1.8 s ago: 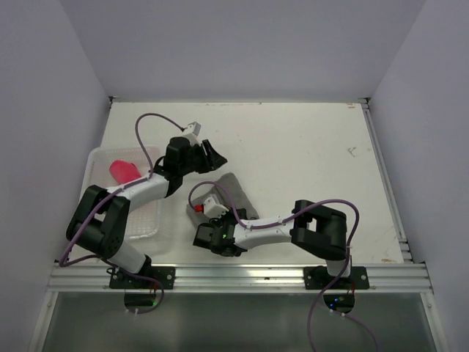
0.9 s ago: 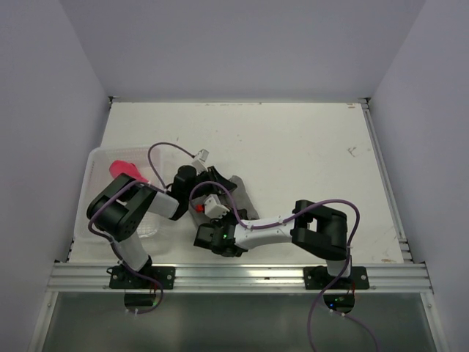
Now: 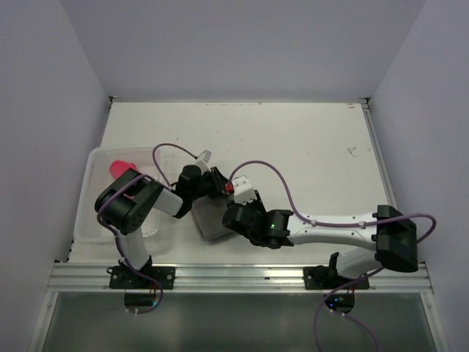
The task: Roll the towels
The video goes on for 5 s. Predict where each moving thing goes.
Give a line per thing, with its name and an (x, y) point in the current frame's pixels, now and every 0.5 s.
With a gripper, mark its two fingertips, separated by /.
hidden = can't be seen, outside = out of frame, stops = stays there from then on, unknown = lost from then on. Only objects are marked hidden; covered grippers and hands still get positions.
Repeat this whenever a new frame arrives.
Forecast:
grey towel: (225, 210) (225, 210) (224, 211) (224, 211) (227, 211) (231, 210) (232, 212) (233, 214) stops
robot's left gripper: (235, 188)/(237, 187) (235, 188)/(237, 187) (234, 188)/(236, 187) (219, 177)/(222, 176) (208, 161)/(212, 159) (216, 162)/(220, 161) (230, 174)/(233, 173) (239, 197)/(241, 196) (238, 204)/(240, 203) stops
robot's right gripper: (240, 211)/(252, 205) (248, 200)/(264, 202) (243, 209)/(252, 210) (246, 212)/(249, 211) (247, 217)/(252, 215) (246, 217)/(250, 214) (243, 220)/(247, 218) (243, 221)/(246, 218) (243, 221)/(247, 219) (242, 216)/(259, 209) (242, 222)/(261, 220)

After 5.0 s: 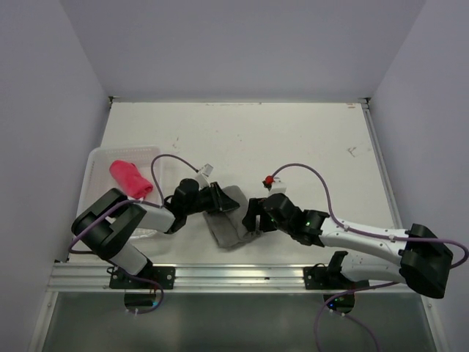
robot's left gripper: (235, 205)/(238, 204) (233, 206)/(236, 205) (224, 190)/(228, 188) (223, 188)/(227, 188) (230, 210)/(233, 210) (226, 212)/(229, 212) (226, 213)/(228, 213) (225, 214)/(227, 213) (228, 197)/(232, 196) (235, 192)/(239, 191) (238, 207)/(241, 207)
robot's right gripper: (243, 221)/(262, 219) (243, 226)/(248, 226) (241, 225)/(247, 222) (232, 228)/(238, 224) (231, 229)/(237, 225) (229, 231)/(245, 221) (227, 228)/(248, 225) (228, 233)/(239, 232) (238, 227)/(249, 223) (236, 228)/(245, 224) (233, 232)/(248, 224)

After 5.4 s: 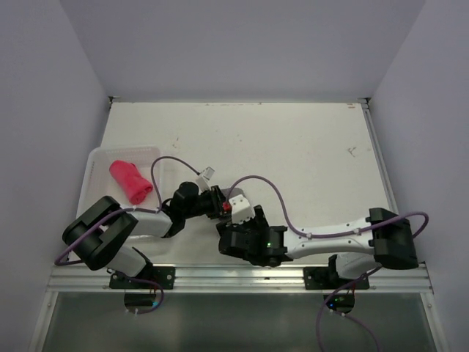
grey towel: (237, 216) (236, 216) (235, 218) (228, 214) (230, 211) (228, 210) (225, 210) (224, 211) (224, 212) stops
robot's left gripper: (237, 210)/(240, 209) (236, 211)/(239, 210) (234, 210)/(238, 209) (216, 186)/(231, 183) (201, 205)/(223, 199) (202, 215)/(224, 207) (205, 210)/(228, 202) (207, 212)/(230, 207) (209, 212)/(230, 211) (213, 212)/(227, 212) (213, 212)/(226, 212)
robot's right gripper: (229, 232)/(253, 221) (231, 232)/(254, 227) (232, 235)/(243, 233) (228, 231)/(240, 228) (224, 229)/(236, 226) (220, 229)/(231, 225) (218, 229)/(229, 225) (216, 229)/(227, 225) (217, 229)/(227, 224) (214, 228)/(232, 221) (229, 221)/(249, 215)

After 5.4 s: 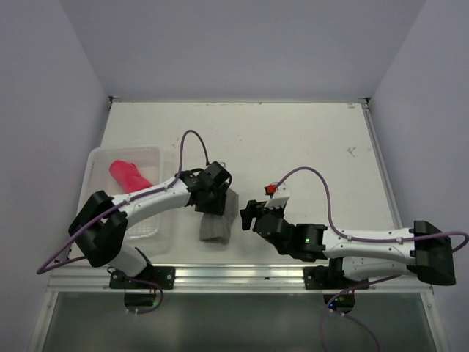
grey towel: (219, 213) (190, 176) (150, 171) (137, 182) (143, 185) (149, 187) (153, 189) (155, 190) (157, 191) stops
clear plastic basket: (120, 193) (120, 193) (120, 193) (122, 193) (124, 194) (126, 195) (130, 195) (133, 196) (137, 196) (141, 197) (141, 197)
robot's left gripper: (209, 210)/(222, 212) (180, 165)/(194, 164) (123, 161)/(138, 158) (110, 179)/(124, 177) (130, 181)/(143, 182) (142, 184)/(155, 184) (147, 185)/(159, 186) (147, 188)/(158, 189) (141, 189)/(164, 189) (139, 188)/(165, 189) (138, 180)/(165, 180)
robot's right gripper: (241, 211)/(260, 208) (240, 212)/(258, 210) (238, 215)/(257, 212) (236, 219)/(255, 215) (240, 220)/(258, 216) stops

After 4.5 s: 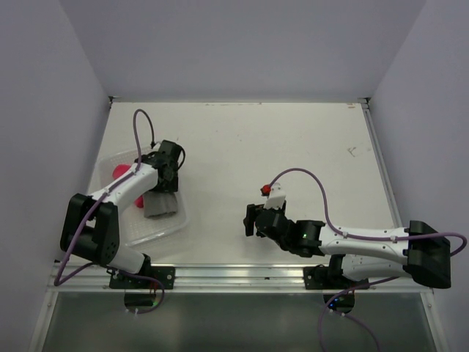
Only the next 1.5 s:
robot's left gripper: (139, 189)/(165, 189) (138, 181)/(164, 181) (143, 158)/(171, 156) (159, 140)/(186, 141)
robot's right gripper: (244, 220)/(264, 217) (242, 219)/(262, 215) (244, 209)/(265, 206) (271, 161)/(296, 163)

